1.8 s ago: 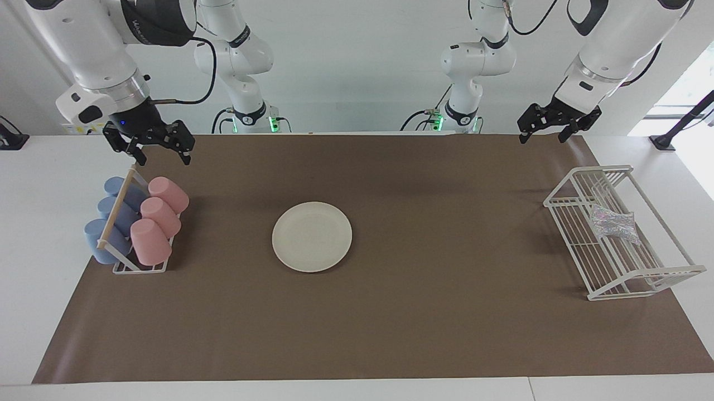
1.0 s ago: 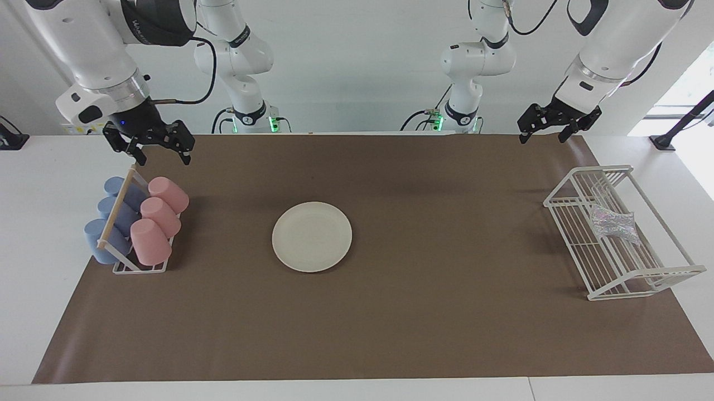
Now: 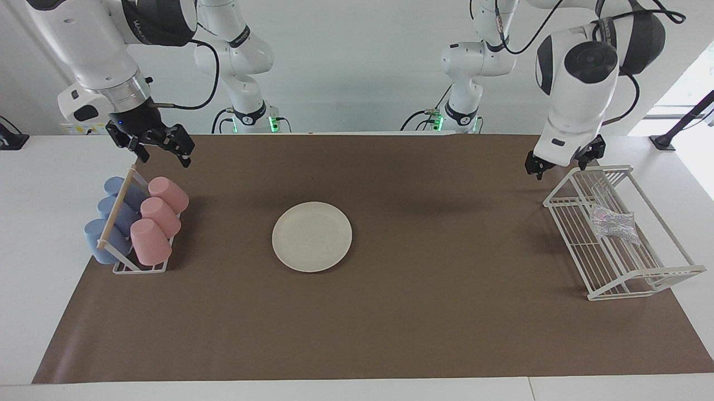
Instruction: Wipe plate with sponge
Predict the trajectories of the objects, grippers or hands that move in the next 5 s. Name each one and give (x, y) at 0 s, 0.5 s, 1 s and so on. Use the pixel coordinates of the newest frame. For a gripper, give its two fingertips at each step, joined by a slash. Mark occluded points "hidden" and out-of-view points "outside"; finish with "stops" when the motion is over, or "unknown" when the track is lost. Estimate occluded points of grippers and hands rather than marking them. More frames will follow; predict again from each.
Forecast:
silvery mesh sponge: (614, 224) (614, 224) (614, 224) (614, 224) (614, 224) (618, 224) (613, 206) (560, 190) (498, 182) (456, 172) (420, 161)
robot's left gripper: (542, 177)/(582, 167) (573, 211)/(615, 200) (578, 222)/(617, 211) (582, 226)/(620, 216) (593, 226)/(618, 218) (605, 223)/(607, 222) (608, 204)/(610, 203) (549, 185)/(550, 184) (495, 177)/(497, 177) (464, 173)/(465, 172) (434, 155)/(434, 155)
robot's right gripper: (148, 160)/(187, 165) (155, 155)/(190, 164) (172, 144)/(198, 163) (202, 135)/(213, 164) (211, 133)/(217, 163) (212, 133)/(217, 163) (221, 130)/(225, 161) (241, 126)/(244, 156) (273, 124)/(273, 153) (319, 121)/(318, 148) (319, 121)/(318, 147)

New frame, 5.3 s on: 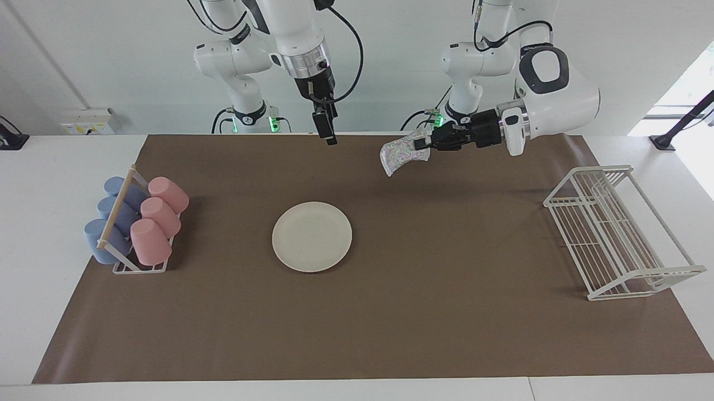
silvery mesh sponge: (404, 151) (396, 149) (392, 144) (394, 139) (396, 136) (395, 136) (382, 146) (348, 182) (330, 214) (315, 229) (300, 234)
robot's left gripper: (417, 145)/(418, 146) (406, 141)/(406, 142) (406, 136)/(406, 137) (406, 131)/(406, 132) (409, 129)/(409, 130) (408, 127)/(409, 130) (418, 125)/(426, 139) (455, 150)/(473, 159) (478, 161)/(504, 165) stops
robot's right gripper: (333, 119)/(333, 144) (368, 116)/(369, 139) (377, 119)/(380, 141) (381, 124)/(383, 145) (383, 134)/(384, 141) (384, 137)/(384, 139) (370, 149)/(370, 151) (320, 205)/(321, 208) (314, 230)/(315, 232) (301, 236)/(303, 238) (287, 241)/(288, 243)

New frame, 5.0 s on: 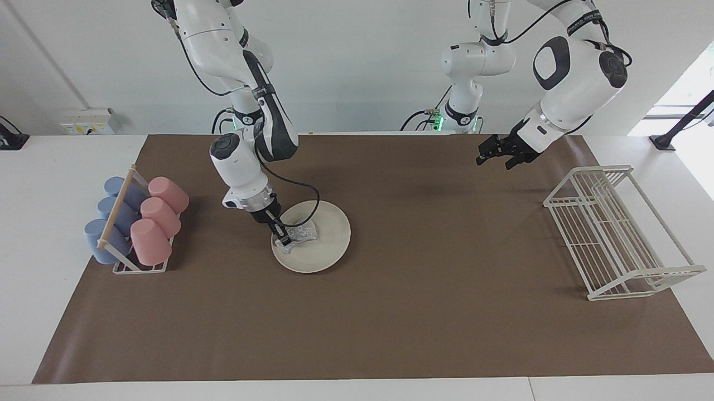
silvery mesh sponge: (297, 235) (327, 225) (319, 229) (309, 233) (328, 225) (328, 191) (324, 138) (339, 131) (347, 130) (344, 133) (340, 137)
robot's left gripper: (480, 163)/(507, 167) (480, 163)/(507, 167) (480, 163)/(507, 167) (479, 163)/(507, 167) (479, 164)/(506, 167) (479, 165)/(506, 168) (456, 158)/(472, 164) (433, 146)/(440, 154) (393, 142)/(399, 147) (354, 135)/(362, 139) (352, 138)/(353, 138)
robot's right gripper: (286, 242)/(287, 244) (318, 231)/(319, 233) (303, 238)/(304, 240) (297, 240)/(298, 242) (316, 232)/(317, 234) (316, 203)/(318, 206) (311, 145)/(312, 148) (335, 134)/(336, 136) (334, 134)/(335, 137) (329, 139)/(329, 142) (328, 141)/(329, 144)

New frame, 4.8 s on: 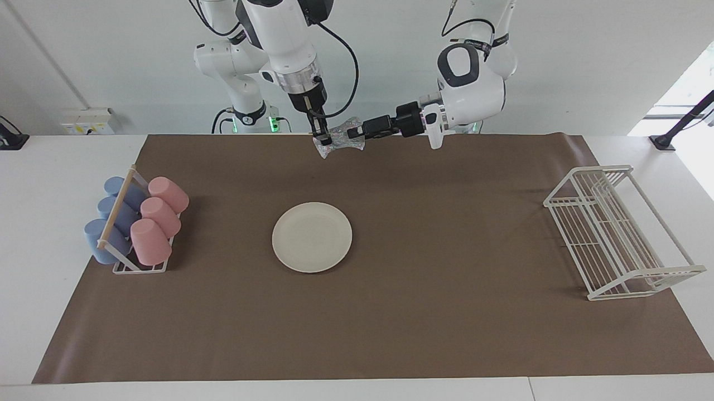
silvery mesh sponge: (339, 137) (341, 137) (343, 137) (360, 144) (407, 156) (449, 164) (476, 175) (552, 181) (608, 193) (616, 207) (616, 215)
robot's left gripper: (350, 137)/(355, 138) (353, 138)/(353, 138) (354, 138)/(354, 138) (368, 150)/(369, 150) (420, 156)/(421, 155) (462, 167)/(463, 167) (503, 178)/(505, 177) (556, 173)/(559, 173) (606, 185)/(608, 184) (614, 208)/(616, 207) (611, 209)/(613, 208)
robot's right gripper: (328, 141)/(329, 144) (329, 141)/(329, 144) (299, 135)/(311, 155) (233, 142)/(256, 159) (192, 159)/(226, 163) (165, 165)/(205, 165) (159, 166)/(200, 166) (154, 162)/(194, 162) (138, 161)/(178, 161) stops

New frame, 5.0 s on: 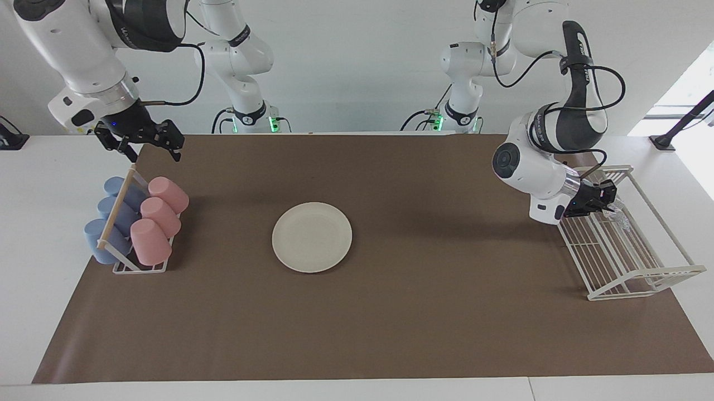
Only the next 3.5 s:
silvery mesh sponge: (616, 215) (605, 213) stops
robot's left gripper: (611, 209)/(613, 208) (589, 217)/(610, 205) (576, 220)/(610, 201) (561, 217)/(595, 196) (536, 178)/(571, 165) (524, 147)/(557, 141) (524, 151)/(560, 149) unknown

